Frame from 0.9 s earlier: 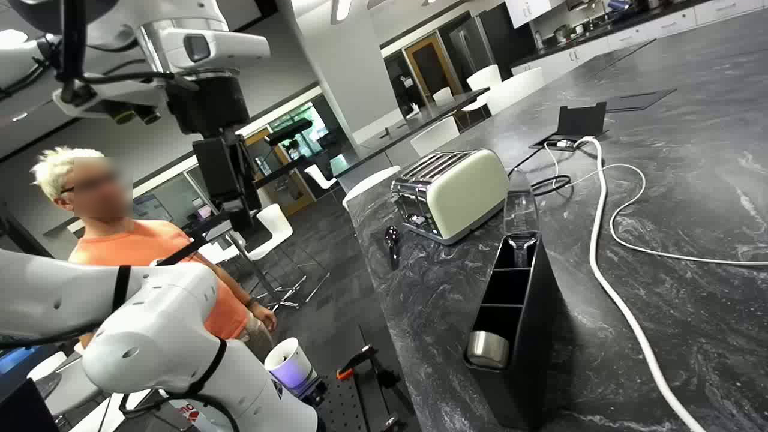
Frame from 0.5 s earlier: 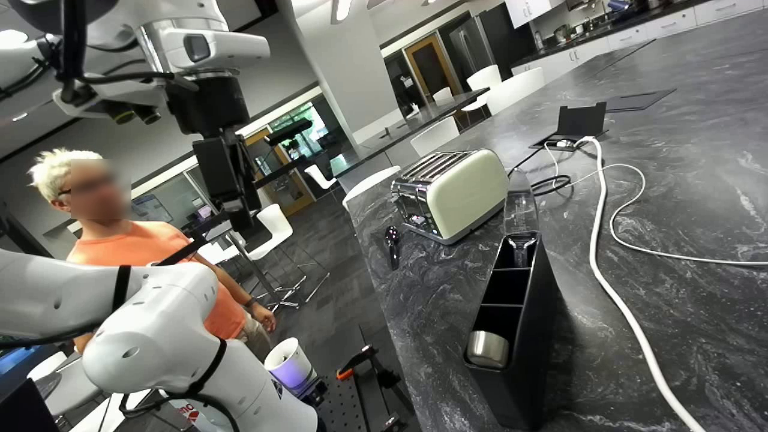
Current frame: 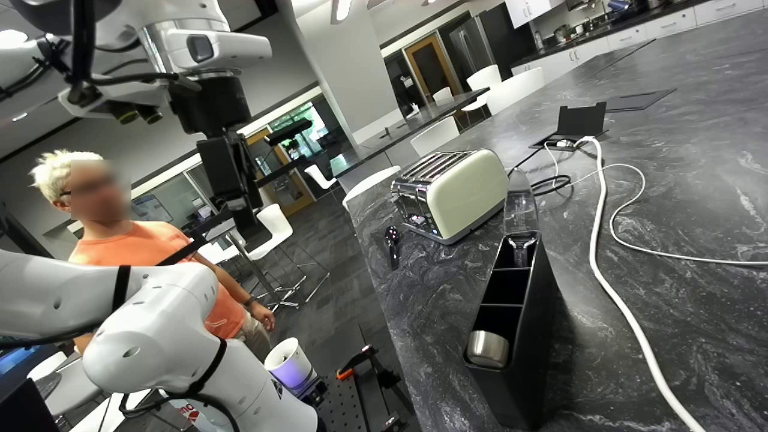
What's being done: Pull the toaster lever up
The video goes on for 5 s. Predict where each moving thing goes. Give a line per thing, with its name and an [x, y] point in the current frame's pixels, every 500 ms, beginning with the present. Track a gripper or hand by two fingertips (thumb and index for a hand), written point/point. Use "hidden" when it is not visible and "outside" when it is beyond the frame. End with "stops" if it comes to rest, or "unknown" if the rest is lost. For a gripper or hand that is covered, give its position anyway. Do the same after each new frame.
gripper: [253, 225]/[258, 207] [300, 207]/[292, 196] [356, 196]/[346, 188] [382, 214]/[372, 207] [382, 213]/[372, 205] [390, 215]/[383, 210] [405, 222]/[404, 221] [418, 233]/[417, 233] [423, 236]/[422, 236] [427, 236]/[427, 235] [430, 232]/[430, 232]

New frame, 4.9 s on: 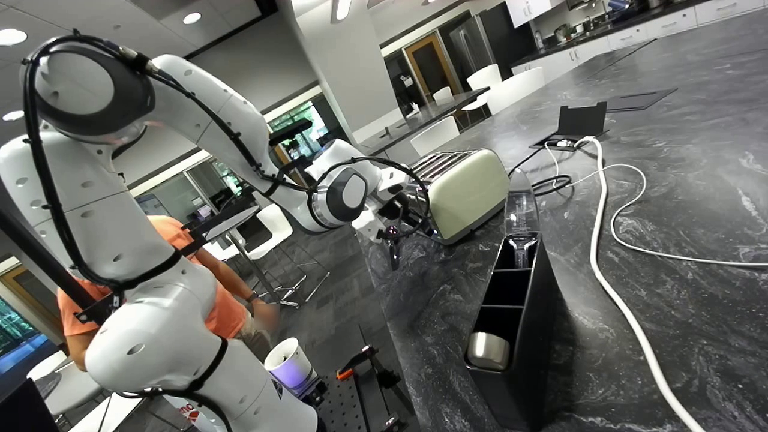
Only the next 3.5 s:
human hand on the left: outside outside outside outside outside [100, 319]/[113, 322] [74, 304]/[91, 313] [68, 307]/[86, 314]
gripper: [430, 232]/[430, 232] [431, 231]/[431, 231] [432, 232]/[432, 232] [432, 232]/[432, 232] [432, 233]/[432, 233] [433, 232]/[433, 232] [423, 241]/[423, 241] [417, 215]/[417, 215]

